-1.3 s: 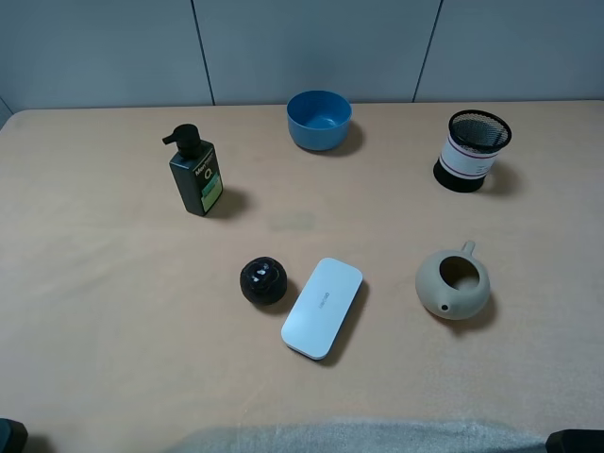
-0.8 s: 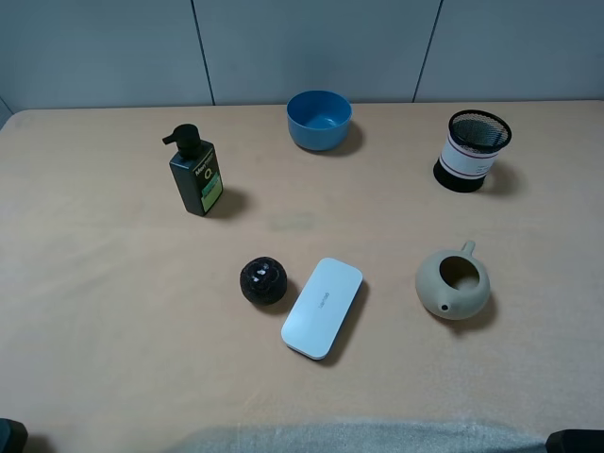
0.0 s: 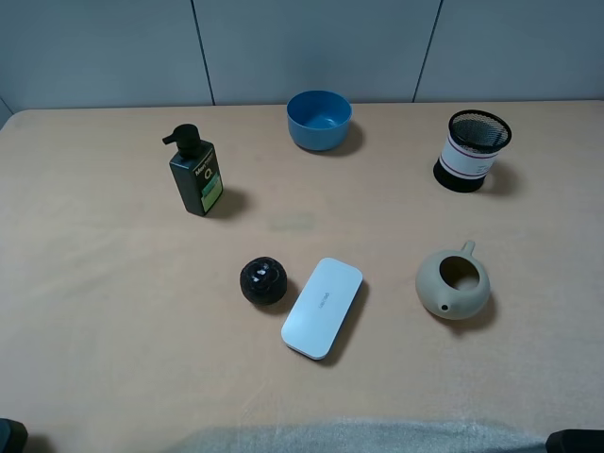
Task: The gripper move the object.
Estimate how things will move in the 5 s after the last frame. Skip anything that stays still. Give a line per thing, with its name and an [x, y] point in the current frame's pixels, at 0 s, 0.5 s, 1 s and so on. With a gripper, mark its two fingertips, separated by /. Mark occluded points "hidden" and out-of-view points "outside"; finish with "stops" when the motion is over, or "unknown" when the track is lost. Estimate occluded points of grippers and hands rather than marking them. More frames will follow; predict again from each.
black robot gripper: outside outside outside [600, 168]/[602, 189] [568, 118]/[602, 138] [532, 99]/[602, 116] [500, 94]/[574, 109] [482, 110]/[551, 121] [471, 135]/[534, 144] [467, 152]/[519, 161] [479, 163]/[503, 170]

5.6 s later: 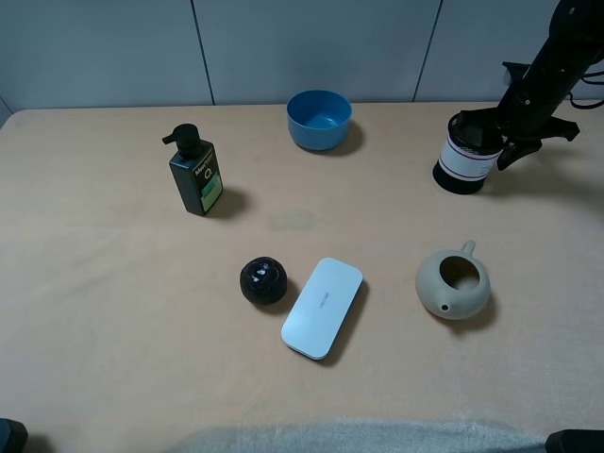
black mesh pen holder with white label: [470, 153] [489, 145] [461, 137] [428, 133] [382, 132] [332, 124] [298, 122] [280, 135] [270, 152] [259, 169] [255, 176]
black robot gripper: [488, 164]/[500, 169] [495, 134]/[509, 143] [466, 124]/[481, 132] [432, 119]/[447, 127] [387, 120]/[403, 127] [336, 112]/[352, 118] [302, 111]/[318, 116] [284, 125]/[300, 129] [273, 143]/[288, 146] [260, 161]/[275, 162] [255, 168]/[269, 169]

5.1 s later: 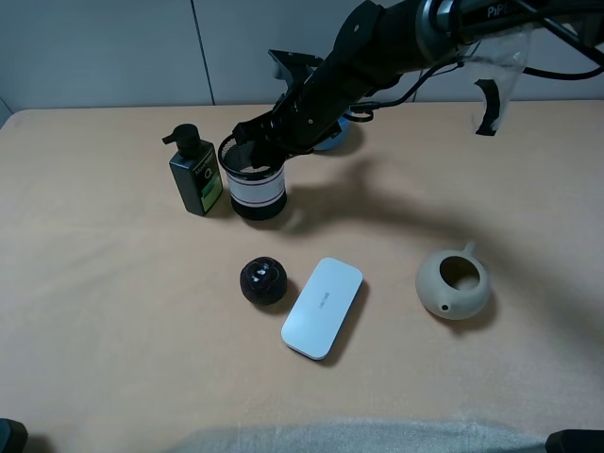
black robot gripper: [255, 168]/[269, 169] [249, 169]/[264, 170] [243, 171]/[263, 169] [231, 176]/[278, 163] [235, 170]/[283, 157] [254, 145]/[306, 133] [293, 119]/[351, 104] [360, 93]/[423, 75] [448, 47]/[513, 24] [530, 48]/[577, 27] [582, 78]/[602, 61]

